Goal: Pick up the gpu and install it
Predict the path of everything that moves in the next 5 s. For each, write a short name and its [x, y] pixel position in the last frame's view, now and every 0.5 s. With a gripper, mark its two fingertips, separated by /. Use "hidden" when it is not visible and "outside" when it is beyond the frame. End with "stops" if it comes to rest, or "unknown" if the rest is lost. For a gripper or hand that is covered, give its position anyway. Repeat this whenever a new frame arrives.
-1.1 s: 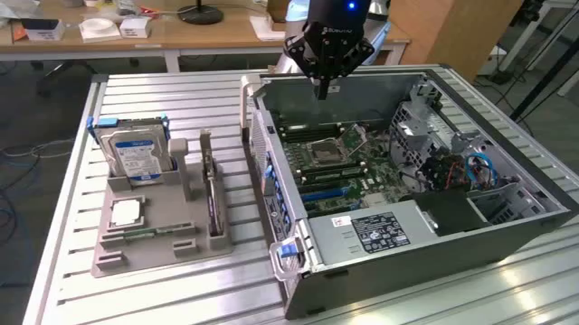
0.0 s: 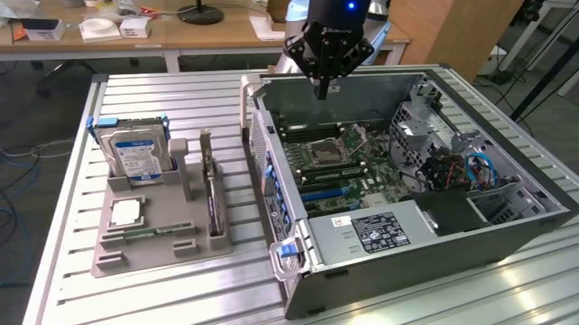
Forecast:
gripper: [318, 97]/[318, 97] [316, 98]/[316, 98] [314, 98]/[314, 98] [312, 98]/[312, 98] [310, 98]/[309, 98] [308, 98]/[307, 98] [306, 99]/[305, 99] [304, 99]/[303, 99] [302, 99]/[302, 99] stops

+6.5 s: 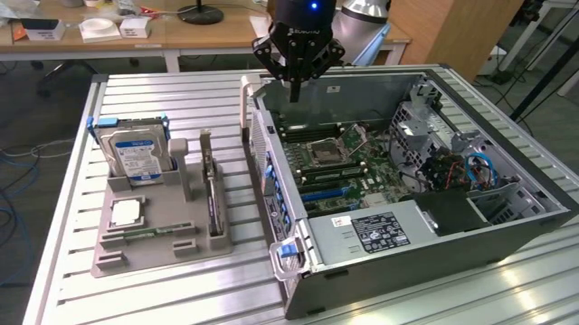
gripper: [291, 100]/[291, 100] [289, 100]/[288, 100] [286, 101]/[285, 101] [283, 101]/[283, 101] [280, 101]/[280, 101] [278, 102]/[278, 102] [275, 102]/[274, 102] [271, 102]/[271, 102] [268, 103]/[268, 103] stops

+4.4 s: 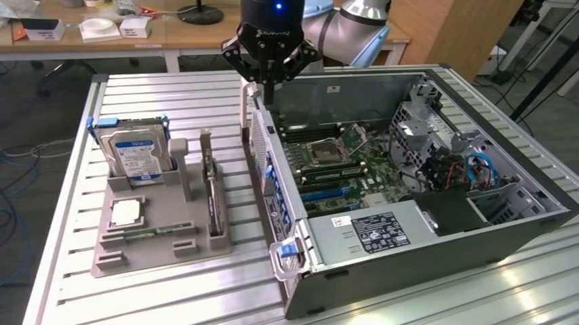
gripper: [266, 103]/[266, 103] [264, 103]/[264, 103] [262, 103]/[262, 103] [260, 103]/[260, 103] [258, 104]/[258, 104] [256, 104]/[255, 104] [253, 104]/[253, 104] [250, 104]/[250, 104] [248, 105]/[248, 105] [245, 105]/[245, 105] [242, 105]/[242, 105]

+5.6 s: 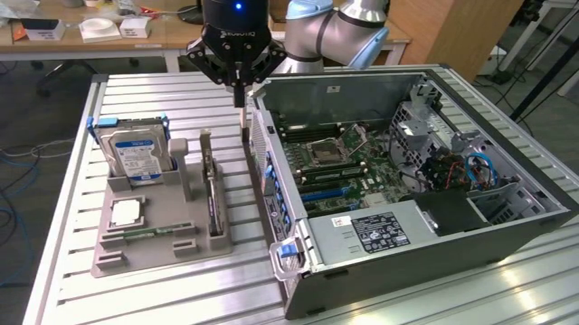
gripper: [238, 105]/[238, 105] [235, 106]/[235, 106] [232, 106]/[232, 106] [229, 106]/[229, 106] [226, 107]/[226, 107] [223, 107]/[222, 107] [220, 107]/[219, 107] [216, 107]/[216, 107] [213, 108]/[212, 108] [209, 108]/[209, 108] [206, 108]/[205, 109]

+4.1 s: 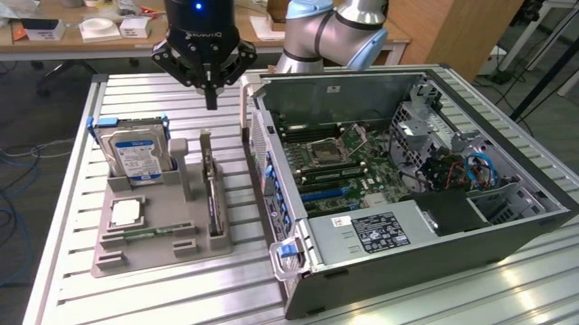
gripper: [212, 108]/[212, 108] [208, 108]/[208, 108] [205, 109]/[205, 109] [202, 109]/[201, 109] [199, 109]/[199, 109] [199, 109]/[199, 109] [199, 109]/[199, 109] [199, 110]/[199, 110] [200, 113]/[199, 113] [200, 116]/[200, 116] [200, 118]/[200, 118]

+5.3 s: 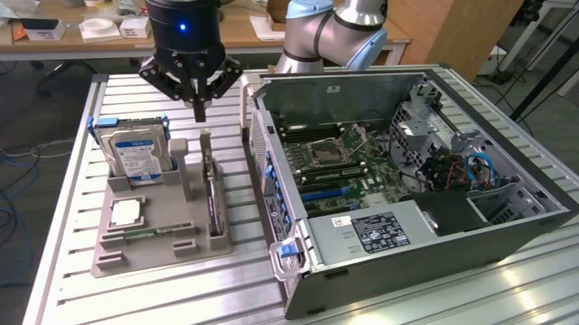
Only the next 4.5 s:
gripper: [201, 120]/[200, 120] [201, 122]/[201, 122] [201, 125]/[201, 125] [202, 127]/[201, 127] [202, 128]/[201, 128] [202, 130]/[202, 130] [202, 132]/[202, 132] [202, 134]/[202, 134] stops

